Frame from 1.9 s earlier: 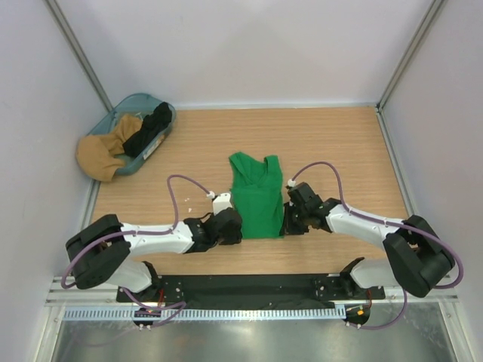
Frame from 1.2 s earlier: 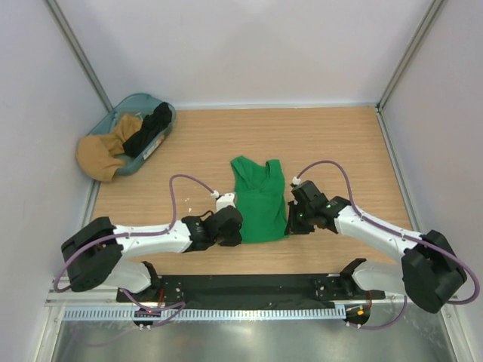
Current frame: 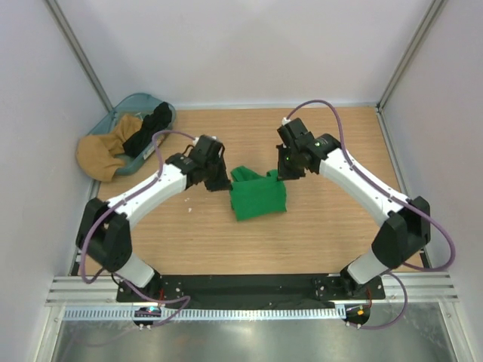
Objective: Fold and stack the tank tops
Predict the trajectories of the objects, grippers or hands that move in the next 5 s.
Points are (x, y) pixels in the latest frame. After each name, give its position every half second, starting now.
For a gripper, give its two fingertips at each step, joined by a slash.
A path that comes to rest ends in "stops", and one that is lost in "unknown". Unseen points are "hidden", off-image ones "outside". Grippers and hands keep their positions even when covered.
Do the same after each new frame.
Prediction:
green tank top: (258, 195) (260, 182) (260, 178) (260, 178) (260, 179) (259, 179) (259, 179) (257, 181) (256, 181) (257, 181) (332, 179)
robot's left gripper: (231, 188)/(231, 188) (238, 163)/(238, 163) (226, 159)/(240, 155) (242, 154)/(244, 154) (241, 189)/(241, 189) (237, 183)/(239, 182) (243, 191)/(245, 190) (229, 197)/(238, 195) (219, 190)/(230, 187) (211, 189)/(222, 187) (209, 193)/(220, 191)
robot's right gripper: (280, 178)/(280, 178) (283, 156)/(283, 156) (278, 152)/(290, 155) (281, 151)/(281, 151) (275, 194)/(275, 194) (278, 188)/(278, 188) (274, 193)/(274, 193) (286, 191)/(297, 195) (276, 182)/(289, 186) (280, 185)/(280, 185) (359, 188)/(359, 188)

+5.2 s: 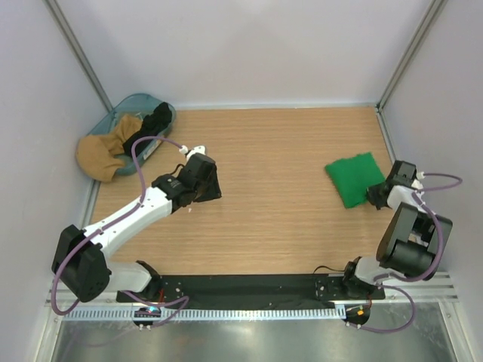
green tank top: (356, 179) (365, 184) stops
black tank top: (149, 130) (149, 130) (149, 130) (149, 130) (149, 130) (147, 128) (144, 126) (148, 132) (165, 153) (202, 208) (202, 208)
robot's left gripper: (208, 194)/(220, 191) (202, 195)/(214, 192) (186, 191)/(201, 187) (183, 195)/(205, 189) (154, 142)/(173, 126) (147, 121)/(163, 105) (149, 131)/(149, 131) (141, 79)/(141, 79) (148, 78)/(148, 78) (186, 178)/(206, 165) (177, 200)/(197, 188)
robot's right gripper: (368, 197)/(368, 197) (380, 194)/(382, 211) (382, 160)/(394, 185) (296, 180)/(317, 188) (279, 202)/(300, 204) (279, 200)/(300, 202) (279, 200)/(300, 203) (279, 201)/(301, 203) (283, 196)/(305, 199) (281, 199)/(300, 201) (250, 209)/(264, 206)

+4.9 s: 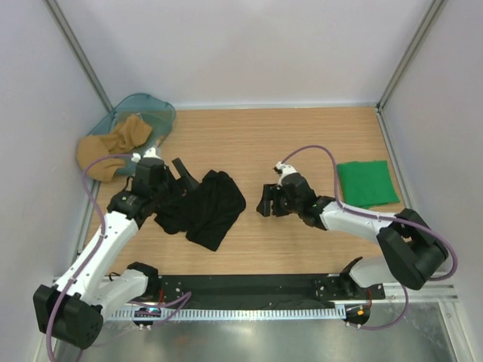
black tank top: (202, 208) (202, 208) (202, 207) (216, 205) (243, 204) (243, 197) (245, 173) (247, 191) (238, 192) stops
robot's left gripper: (176, 194)/(197, 182) (156, 204)/(176, 187) (143, 210)/(160, 188) (180, 212)/(199, 198) (193, 217)/(215, 209) (194, 208)/(199, 206) (185, 157)/(185, 157) (166, 172)/(166, 172) (170, 151)/(191, 140) (185, 175)/(207, 167) (189, 193)/(210, 185)
robot's right gripper: (257, 209)/(271, 207) (218, 240)/(229, 231) (211, 239)/(211, 239) (273, 203)/(273, 203) (299, 207)/(299, 207) (298, 207)/(298, 207) (300, 163)/(300, 163) (321, 163)/(321, 163) (297, 136)/(317, 141) (285, 169)/(298, 171) (272, 174)/(285, 173)

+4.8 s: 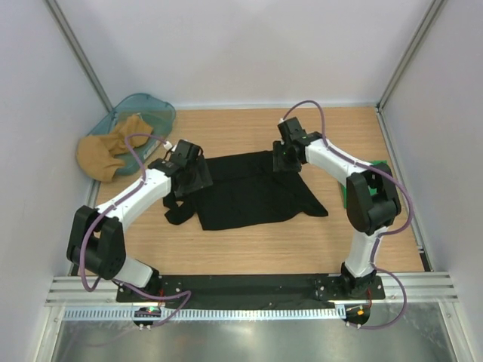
black tank top: (238, 190) (238, 190) (238, 190) (253, 187) (255, 189) (257, 190) (257, 190) (257, 190) (255, 181) (252, 153) (255, 175)
robot's left gripper: (189, 192)/(209, 184) (191, 193)/(211, 186) (201, 196)/(206, 194) (202, 195)/(202, 194) (198, 195)/(203, 193) (197, 208)/(207, 204) (196, 230)/(205, 225) (199, 227)/(210, 221) (206, 212)/(206, 212) (183, 134)/(184, 134) (136, 150)/(136, 150)
robot's right gripper: (276, 172)/(286, 172) (267, 169)/(280, 167) (272, 170)/(272, 170) (317, 137)/(330, 145) (316, 174)/(329, 182) (324, 201)/(335, 209) (323, 210)/(329, 215) (327, 210)/(327, 210) (329, 202)/(329, 202) (342, 129)/(342, 129) (379, 140)/(379, 140)

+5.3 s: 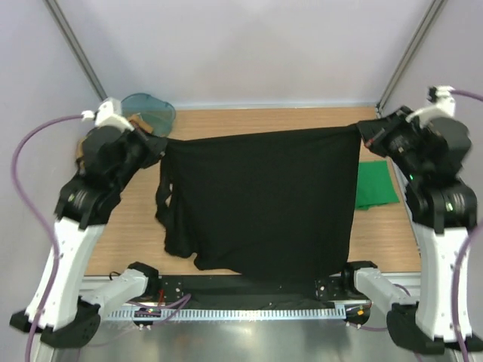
black tank top: (259, 200) (249, 133) (233, 132) (238, 166) (251, 187) (251, 178) (251, 176) (251, 176) (251, 176) (251, 176) (252, 180)
robot's left gripper: (166, 139)/(166, 138) (154, 65)/(154, 65) (157, 124)/(158, 124) (144, 120)/(144, 120) (191, 146)/(191, 146) (195, 125)/(208, 115) (193, 153)/(214, 144) (183, 208)/(204, 197) (170, 215)/(187, 201) (169, 214)/(177, 205) (150, 210)/(155, 204)
robot's right gripper: (360, 122)/(360, 122) (356, 56)/(356, 56) (348, 111)/(348, 111) (371, 100)/(371, 100) (320, 135)/(320, 135) (301, 111)/(314, 124) (319, 146)/(328, 155) (329, 197)/(337, 203) (328, 210)/(337, 217) (335, 212)/(335, 212) (338, 218)/(338, 218)

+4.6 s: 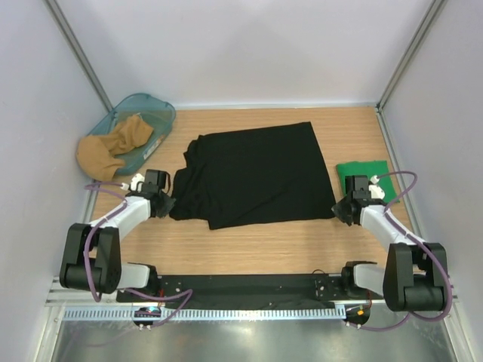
robot's left gripper: (168, 209)/(169, 208) (141, 216)/(157, 196) (180, 214)/(196, 202) (204, 232)/(216, 226) (210, 229)/(216, 226) (208, 232)/(216, 227) (210, 230)/(210, 230) (208, 234)/(209, 233) (202, 224)/(202, 223) (201, 205)/(202, 205) (202, 193)/(202, 193)
robot's right gripper: (336, 214)/(336, 214) (339, 219)/(339, 219) (336, 223)/(337, 224) (335, 222)/(335, 222) (335, 221)/(335, 222) (335, 222)/(335, 222) (335, 221)/(335, 222) (337, 224)/(337, 225) (337, 206)/(337, 207) (333, 189)/(333, 189) (329, 176)/(329, 176)

